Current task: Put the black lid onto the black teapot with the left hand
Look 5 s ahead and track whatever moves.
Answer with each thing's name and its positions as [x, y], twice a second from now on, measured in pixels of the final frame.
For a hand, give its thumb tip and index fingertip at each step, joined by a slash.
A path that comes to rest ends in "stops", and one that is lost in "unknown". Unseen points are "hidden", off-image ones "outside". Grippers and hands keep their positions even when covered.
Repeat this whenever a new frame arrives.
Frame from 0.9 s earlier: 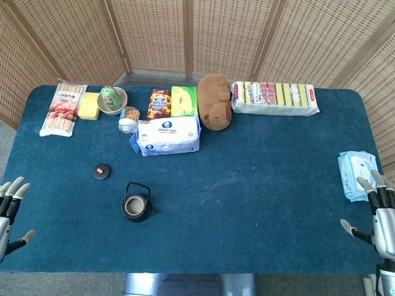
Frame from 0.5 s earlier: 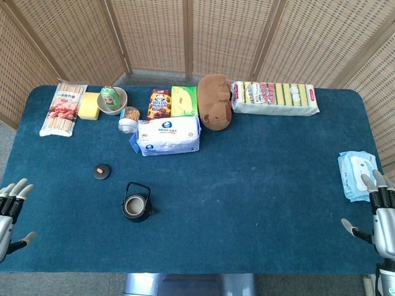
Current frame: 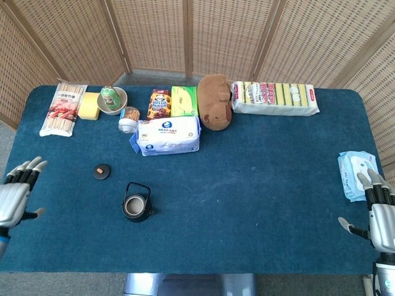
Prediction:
black teapot lid: [102, 171] [102, 171] [102, 171] [102, 171] [102, 171] [102, 171] [102, 171] [102, 171] [101, 171] [99, 169] [111, 177]
left robot hand: [44, 210]/[46, 162] [67, 185]/[74, 155] [84, 182]/[93, 154] [94, 183]/[104, 156] [95, 184]/[106, 158] [96, 184]/[106, 158] [97, 184]/[108, 160] [99, 180]/[108, 163] [99, 175]/[108, 164] [97, 171]/[106, 162] [108, 178]/[120, 169]
right robot hand: [339, 218]/[359, 174] [348, 212]/[371, 168] [353, 210]/[378, 167] [357, 209]/[383, 167] [358, 208]/[384, 166] [359, 209]/[384, 166] [359, 209]/[385, 166] [359, 209]/[386, 166] [358, 209]/[386, 167] [357, 210]/[384, 168] [355, 210]/[381, 168]

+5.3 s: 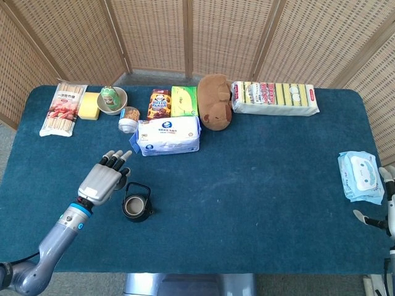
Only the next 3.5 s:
black teapot lid: [118, 182] [128, 195] [133, 203] [135, 205] stops
left robot hand: [115, 183]/[128, 174] [126, 196]/[137, 189] [130, 204]/[141, 197] [133, 206]/[143, 199] [134, 206]/[144, 199] [133, 207]/[144, 197] [130, 208]/[147, 190] [127, 208]/[148, 183]

